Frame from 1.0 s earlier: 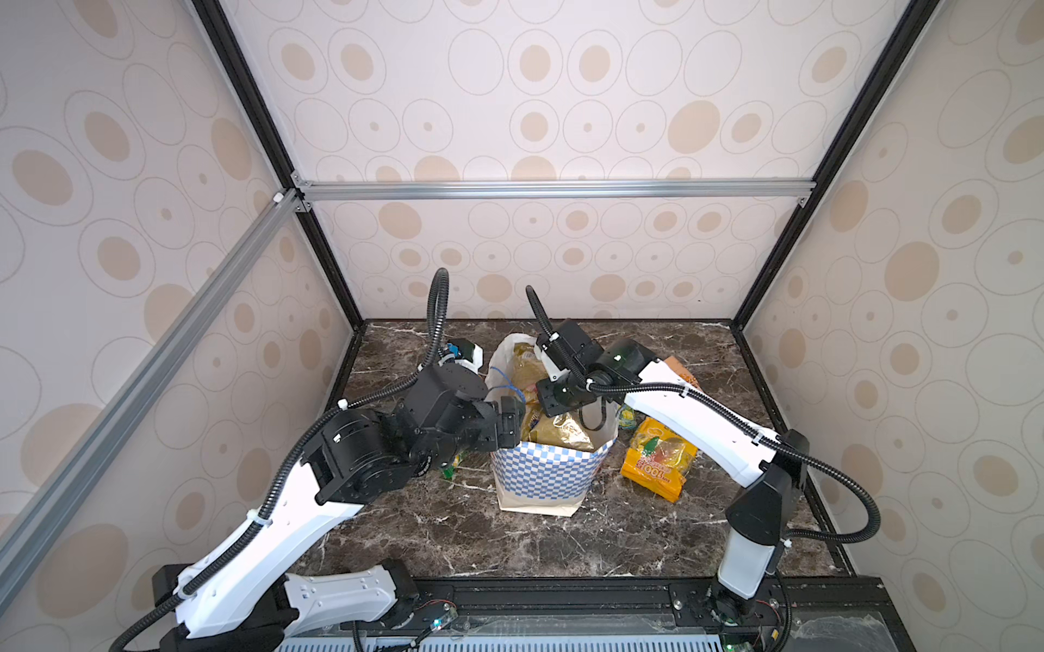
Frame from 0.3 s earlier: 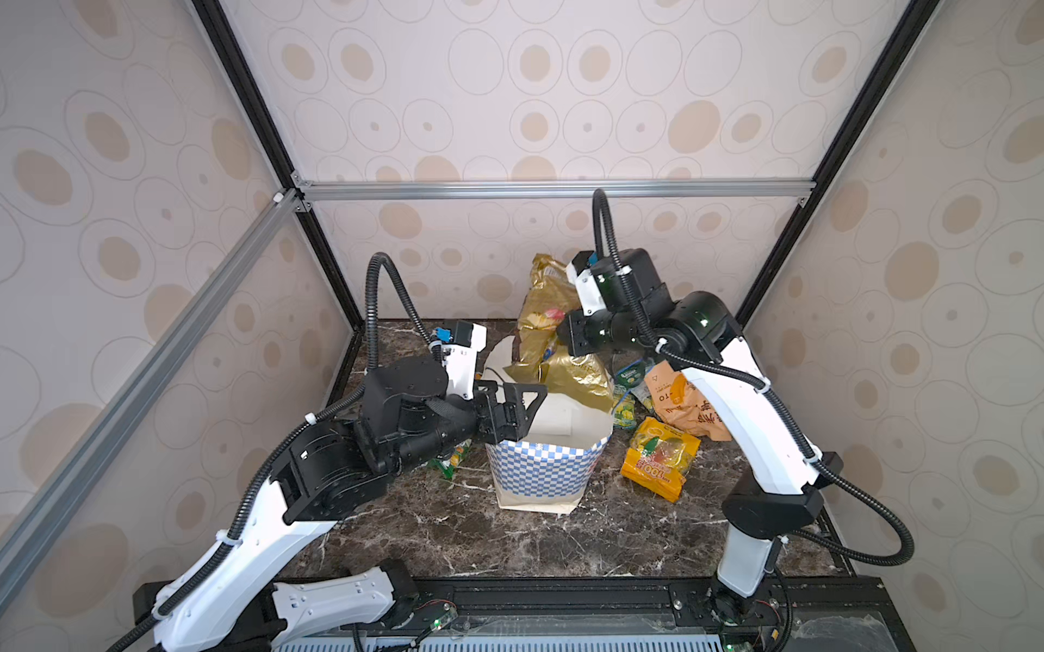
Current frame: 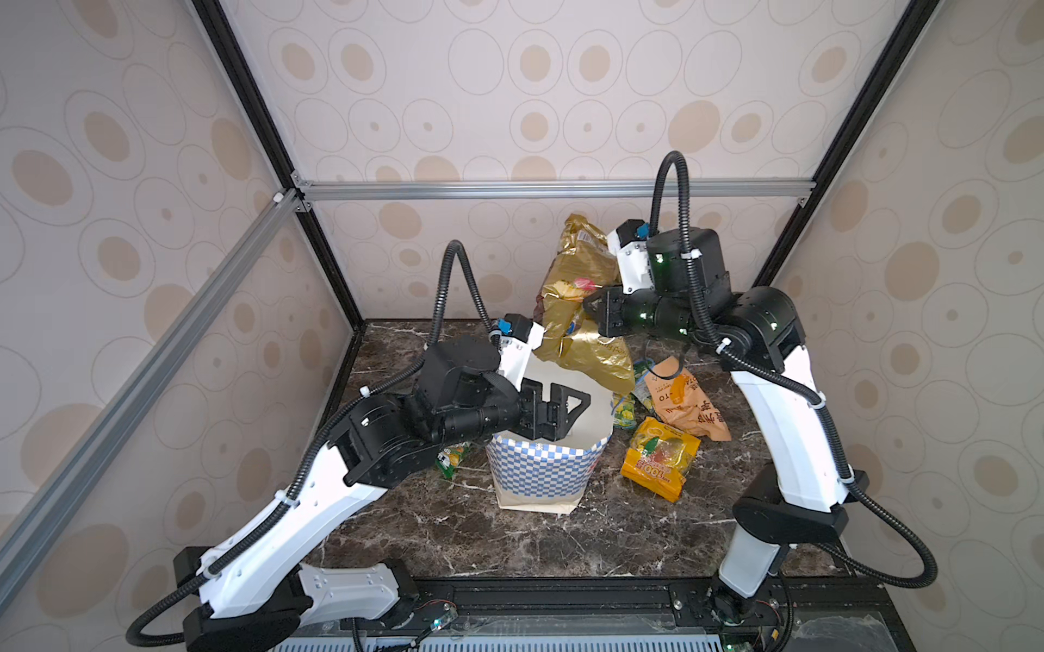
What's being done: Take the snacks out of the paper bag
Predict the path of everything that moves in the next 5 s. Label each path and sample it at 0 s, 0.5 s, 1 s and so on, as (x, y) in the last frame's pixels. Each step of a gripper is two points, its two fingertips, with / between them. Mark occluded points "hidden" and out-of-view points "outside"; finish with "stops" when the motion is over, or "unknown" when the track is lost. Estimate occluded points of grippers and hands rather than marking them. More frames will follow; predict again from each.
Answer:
gold foil snack bag: (582, 306) (721, 347) (708, 450) (626, 504) (592, 496) stops
blue checkered paper bag: (548, 427) (548, 427) (546, 425) (545, 424) (511, 422) stops
yellow snack pouch: (659, 458) (659, 458) (659, 458) (659, 458) (662, 453) (661, 455) (661, 455) (661, 455) (657, 452) (643, 438) (639, 434)
peach-colored snack pouch: (685, 399) (685, 399) (685, 399) (685, 399) (685, 399) (685, 399) (685, 399) (685, 399) (681, 396) (682, 378) (682, 373)
robot's left gripper: (545, 391)/(586, 400) (575, 397)/(619, 422) (597, 426)/(636, 474) (549, 407)/(598, 445) (509, 406)/(563, 429) (511, 412)/(565, 434) (447, 381)/(505, 380) (358, 346)/(410, 330) (349, 435)/(391, 414) (376, 440)/(416, 427) (392, 411)/(432, 406)
robot's right gripper: (587, 302)/(592, 302) (725, 344)/(731, 344) (710, 469)/(715, 470) (626, 492)/(630, 491) (589, 487)/(593, 486) (583, 464)/(604, 458) (670, 431)/(718, 433) (711, 448)/(761, 463) (708, 442)/(752, 457) (676, 409)/(716, 415) (672, 403)/(711, 407)

